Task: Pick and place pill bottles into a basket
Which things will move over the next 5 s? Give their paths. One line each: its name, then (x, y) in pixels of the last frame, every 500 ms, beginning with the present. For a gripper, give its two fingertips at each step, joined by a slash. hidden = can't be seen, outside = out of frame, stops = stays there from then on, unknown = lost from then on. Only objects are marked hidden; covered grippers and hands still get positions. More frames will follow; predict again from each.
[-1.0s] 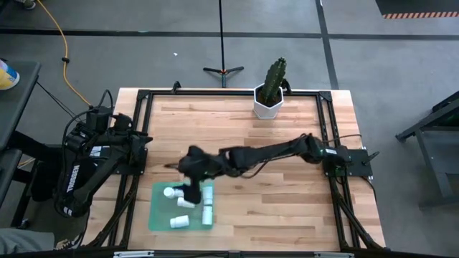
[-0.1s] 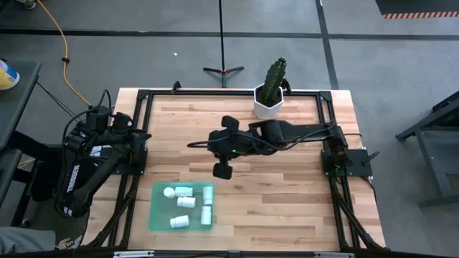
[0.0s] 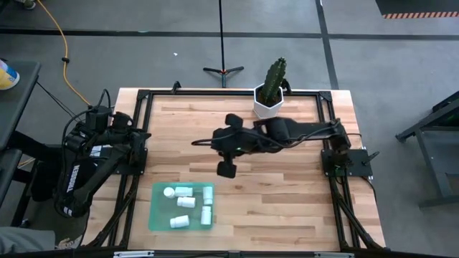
robot's left gripper: (146, 131)/(152, 135) (147, 130)/(153, 133) (150, 128)/(155, 132) (146, 128)/(148, 134) (147, 127)/(148, 134) (154, 118)/(155, 126) (164, 116)/(163, 124) (169, 132)/(164, 141) (162, 164)/(149, 173) (151, 183)/(135, 189) (174, 141)/(170, 154)
robot's right gripper: (211, 149)/(211, 149) (242, 127)/(243, 127) (296, 111)/(296, 111) (297, 123)/(297, 123) (294, 126)/(294, 125) (290, 128)/(290, 128) (290, 127)/(290, 126) (281, 128)/(282, 128) (275, 127)/(275, 127) (276, 120)/(276, 120) (271, 123)/(271, 122)

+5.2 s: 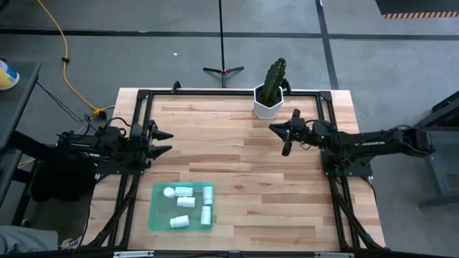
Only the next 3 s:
robot's left gripper: (174, 136)/(172, 148) (175, 137)/(172, 149) (176, 138)/(174, 150) (176, 139)/(175, 150) (174, 140)/(172, 153) (177, 143)/(173, 156) (181, 146)/(178, 159)
robot's right gripper: (268, 127)/(268, 126) (282, 138)/(281, 136) (292, 138)/(292, 137) (292, 128)/(292, 127) stops

